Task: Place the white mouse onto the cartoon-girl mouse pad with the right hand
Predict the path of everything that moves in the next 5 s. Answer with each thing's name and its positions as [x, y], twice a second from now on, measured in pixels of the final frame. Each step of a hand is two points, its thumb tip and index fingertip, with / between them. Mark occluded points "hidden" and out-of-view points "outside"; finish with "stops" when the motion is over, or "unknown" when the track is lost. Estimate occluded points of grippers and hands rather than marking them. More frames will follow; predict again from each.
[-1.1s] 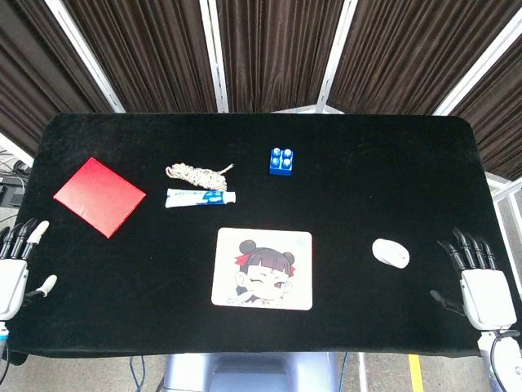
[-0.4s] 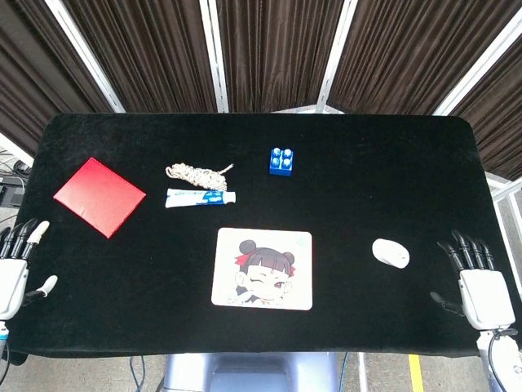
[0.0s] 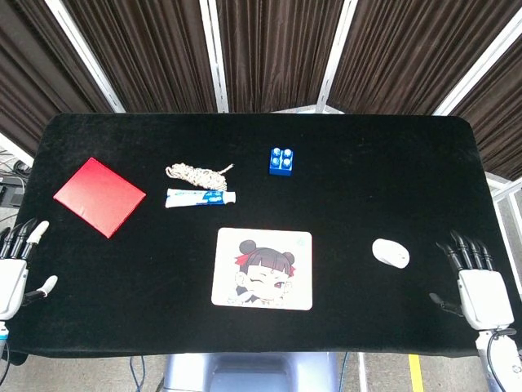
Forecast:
white computer mouse: [391, 253] [391, 253] [391, 253] [391, 253] [391, 253] [391, 253] [392, 254] [385, 252] [359, 239] [309, 228] [289, 248]
right robot hand: [431, 294]/[436, 243] [416, 287]/[423, 236] [391, 279]/[395, 230] [375, 272]/[381, 230] [375, 270]/[382, 234] [374, 267]/[382, 237] [377, 264]/[383, 243] [372, 261]/[377, 240] [350, 251]/[350, 226] [308, 243]/[292, 218] [292, 265]/[268, 245]

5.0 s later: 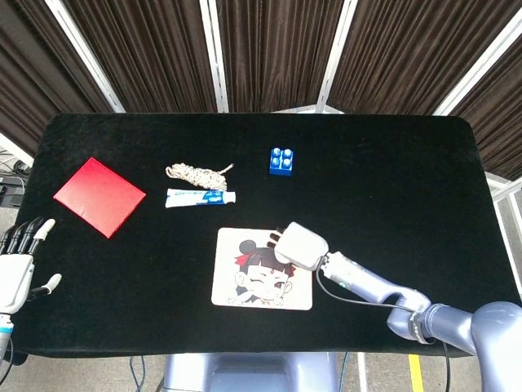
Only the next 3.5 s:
white computer mouse: [289, 248] [270, 269] [264, 277] stops
right robot hand: [292, 265]/[268, 245] [280, 282]/[254, 269] [275, 287]/[249, 279] [275, 287]/[248, 279] [276, 286]/[243, 273] [288, 277]/[264, 253] [345, 250]/[328, 213] [391, 268]/[400, 216]

